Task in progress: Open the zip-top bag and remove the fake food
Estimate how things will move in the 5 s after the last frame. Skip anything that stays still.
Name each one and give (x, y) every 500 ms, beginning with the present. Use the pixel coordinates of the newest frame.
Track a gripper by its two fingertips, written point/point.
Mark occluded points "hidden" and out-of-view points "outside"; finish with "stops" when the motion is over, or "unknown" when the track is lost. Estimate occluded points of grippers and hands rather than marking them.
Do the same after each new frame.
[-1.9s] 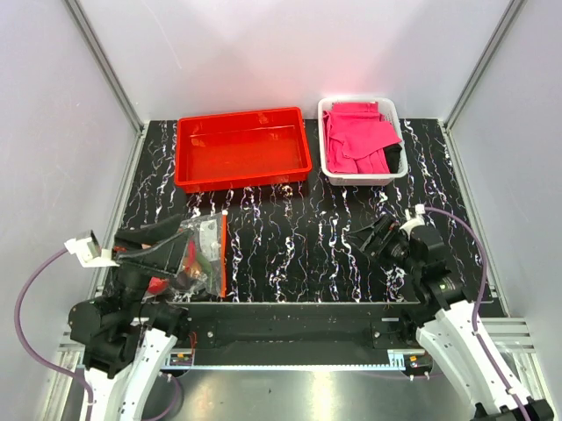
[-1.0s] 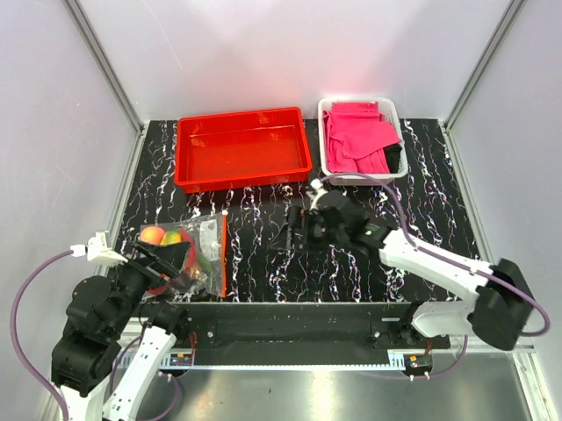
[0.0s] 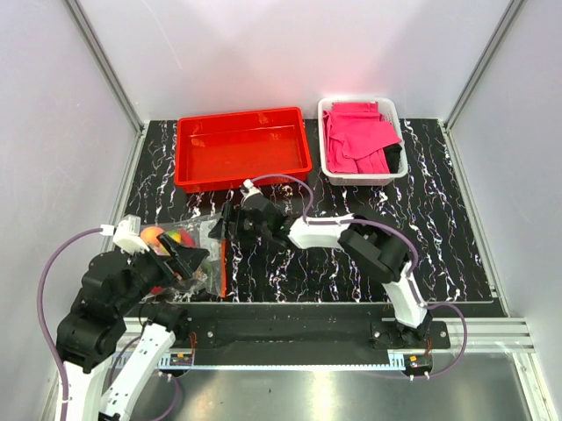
clear zip-top bag with orange zipper: (184, 257) (187, 256) (213, 252) (242, 244) (252, 238) (251, 245) (260, 257) (263, 259) (269, 250) (270, 247) (270, 246)
red chili pepper: (190, 252) (192, 250) (220, 246) hidden (269, 221) (270, 228) (280, 245) (285, 247) (289, 240) stops
yellow-green mango: (172, 243) hidden hidden hidden (264, 246) (263, 254) (273, 272) (277, 274) (283, 263) stops
robot's left gripper: (185, 258)/(206, 250) (200, 251)/(220, 246) (226, 246)/(245, 243) (252, 232)/(279, 239) (260, 224)/(260, 224) (248, 225)/(248, 225) (260, 241)/(260, 241) (261, 242)/(261, 242) (258, 211)/(272, 222) (285, 197)/(294, 204) (287, 201)/(292, 205)
robot's right gripper: (210, 234)/(230, 237) (214, 233)/(225, 235) (248, 226)/(248, 226) (266, 210)/(266, 210) (268, 206)/(279, 215) (285, 221)/(303, 204) (292, 229)/(298, 200) (290, 221)/(290, 219) (285, 216)/(285, 216) (282, 220)/(282, 220) (283, 222)/(283, 222)

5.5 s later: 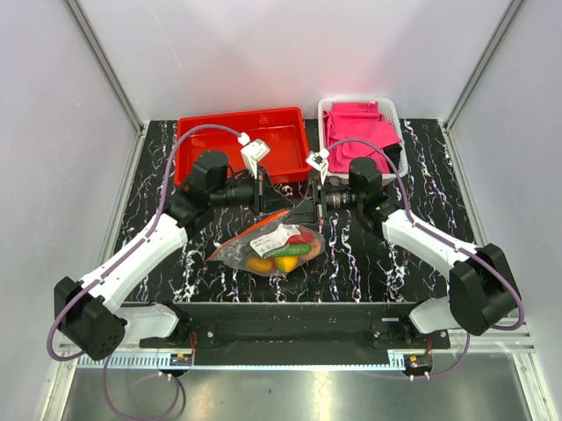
clear zip-top bag with orange zipper: (270, 246) (272, 244) (266, 238) (264, 229) (262, 224) (261, 225) (260, 227) (253, 230) (231, 239) (227, 244) (233, 246)
red chili pepper: (291, 239) (289, 238) (279, 230) (272, 219) (270, 212) (269, 212) (268, 213) (263, 217) (238, 230) (234, 237) (243, 239)
yellow-green mango: (285, 261) (285, 260) (279, 253) (278, 240) (276, 233) (275, 233) (275, 234) (268, 236) (234, 238) (225, 242) (231, 245)
robot's left gripper: (292, 203)/(292, 203) (280, 211)/(280, 211) (246, 228)/(246, 228) (230, 255)/(230, 255) (215, 253)/(234, 254) (234, 204)/(255, 208) (238, 210)/(255, 213) (246, 220)/(246, 220) (224, 221)/(224, 221) (226, 228)/(226, 228) (241, 228)/(241, 228)
robot's right gripper: (283, 221)/(283, 221) (287, 217)/(287, 217) (281, 198)/(281, 198) (269, 184)/(269, 184) (266, 179)/(266, 179) (265, 187)/(265, 187) (262, 192)/(262, 192) (261, 193)/(261, 193) (240, 193)/(247, 193) (257, 204)/(276, 208) (263, 215)/(284, 220)

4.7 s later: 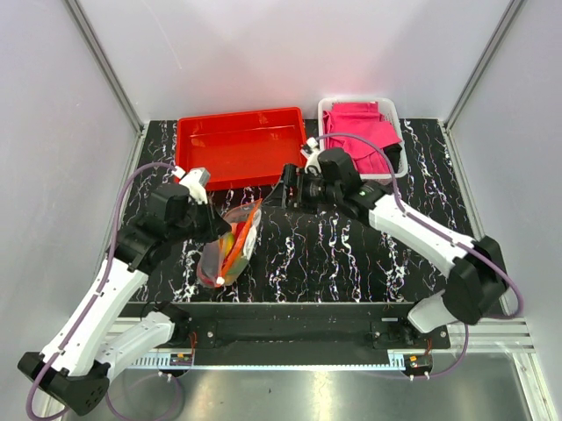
clear zip-top bag with orange zipper: (229, 245) (235, 246) (235, 248) (234, 250) (220, 249) (226, 254) (233, 252) (236, 251) stops
red chili pepper: (238, 239) (245, 239) (246, 240) (243, 244) (228, 245) (236, 254) (245, 253) (247, 252) (249, 254) (252, 254) (255, 253)
yellow-green mango: (227, 243) (233, 246) (233, 246) (233, 246) (218, 247) (225, 254) (232, 254) (234, 254) stops
robot's left gripper: (230, 227)/(230, 227) (245, 228)/(245, 228) (247, 229)/(247, 229) (223, 224)/(223, 224) (201, 229)/(201, 229) (211, 228)/(211, 228) (232, 224)/(232, 224) (239, 224)/(239, 224) (241, 226)/(241, 226) (245, 228)/(245, 228) (247, 226)/(247, 226)
robot's right gripper: (263, 204)/(284, 208) (258, 220)/(276, 225) (255, 226)/(265, 229) (262, 235)/(262, 235) (238, 234)/(238, 234) (249, 242)/(250, 242) (265, 242)/(279, 239) (258, 240)/(269, 239) (245, 238)/(255, 238) (244, 242)/(254, 242) (249, 253)/(255, 253)

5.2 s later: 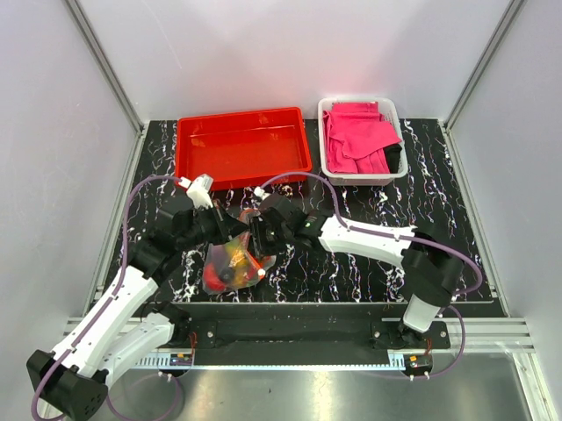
clear zip-top bag with orange zipper: (238, 254) (241, 255) (241, 255) (242, 255) (242, 256) (239, 255) (241, 254) (251, 250) (253, 242) (240, 244) (236, 250)
red chili pepper: (256, 252) (258, 251) (259, 251) (261, 249) (259, 250) (254, 250) (252, 251) (256, 246) (251, 237) (240, 240) (236, 225)
yellow-green mango: (236, 254) (239, 253) (240, 254) (240, 252) (238, 251) (235, 252) (237, 255) (247, 257) (250, 254) (237, 253) (234, 253)
robot's left gripper: (248, 226)/(248, 226) (249, 226)/(249, 226) (249, 228)/(249, 228) (250, 228)/(250, 228) (249, 229)/(249, 229) (247, 228)/(247, 228) (240, 229)/(240, 229) (230, 225)/(230, 225) (227, 224)/(227, 224) (214, 217)/(214, 217) (215, 224)/(215, 224)
robot's right gripper: (245, 256)/(251, 255) (246, 254)/(255, 253) (251, 254)/(261, 251) (252, 248)/(265, 242) (250, 254)/(264, 248) (251, 252)/(256, 250) (248, 258)/(253, 256) (260, 247)/(265, 245) (250, 241)/(254, 237) (241, 247)/(243, 242) (238, 235)/(242, 231)

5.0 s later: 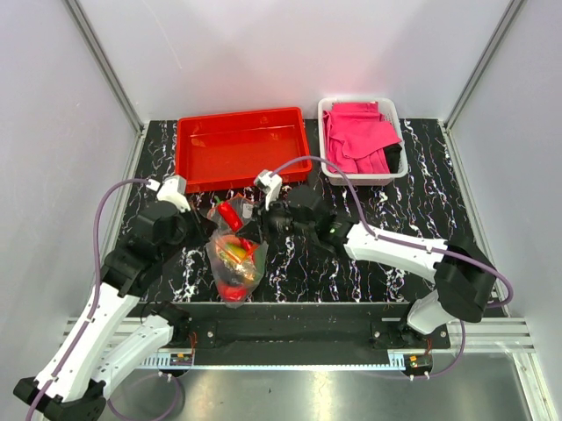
clear zip-top bag with orange zipper: (236, 250) (234, 250) (231, 249) (222, 250) (225, 245) (228, 244) (229, 245) (229, 245) (228, 247) (226, 250) (223, 249)
red chili pepper: (236, 225) (238, 179) (256, 150) (278, 149) (287, 150) stops
yellow-green mango: (234, 253) (233, 255) (229, 251) (222, 248) (225, 246) (227, 246) (228, 246) (228, 246) (228, 247) (227, 247) (226, 243)
robot's left gripper: (215, 224)/(215, 224) (212, 227)/(212, 227) (212, 226)/(212, 226) (209, 226)/(209, 226) (204, 218)/(204, 218) (214, 219)/(214, 219) (214, 219)/(214, 219) (216, 221)/(216, 221) (216, 221)/(216, 221) (221, 221)/(221, 221) (224, 226)/(224, 226)
robot's right gripper: (237, 231)/(241, 227) (219, 184)/(225, 181) (258, 153)/(264, 151) (282, 151)/(287, 150) (290, 150)/(302, 146) (283, 158)/(305, 157) (255, 204)/(283, 197) (256, 222)/(269, 218) (227, 238)/(235, 235) (218, 247)/(235, 240) (206, 246)/(227, 236)

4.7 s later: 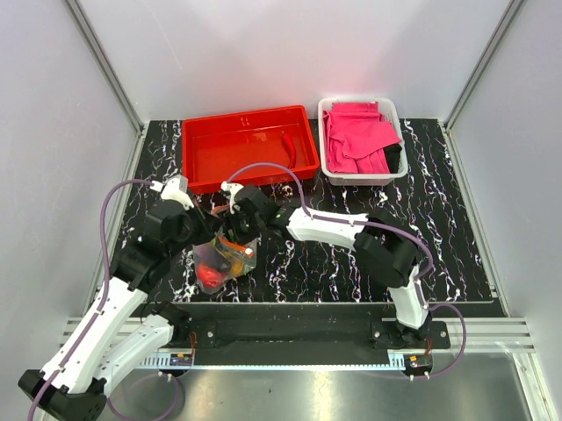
yellow-green mango: (226, 246) (226, 242) (224, 242) (216, 232) (223, 179) (253, 142) (277, 149) (282, 155) (281, 150) stops
robot's left gripper: (222, 222)/(222, 222) (223, 226)/(223, 226) (206, 229)/(206, 229) (201, 230)/(201, 230) (198, 232)/(198, 232) (197, 231)/(197, 231) (204, 229)/(204, 229) (205, 225)/(205, 225) (207, 222)/(207, 222) (208, 221)/(208, 221) (216, 221)/(216, 221)
robot's right gripper: (215, 247)/(233, 239) (208, 241)/(222, 235) (214, 238)/(225, 232) (212, 234)/(222, 227) (206, 185)/(217, 179) (257, 123)/(270, 121) (278, 151)/(290, 149) (275, 152)/(300, 149) (260, 180)/(282, 177) (233, 230)/(244, 226) (219, 250)/(228, 246)

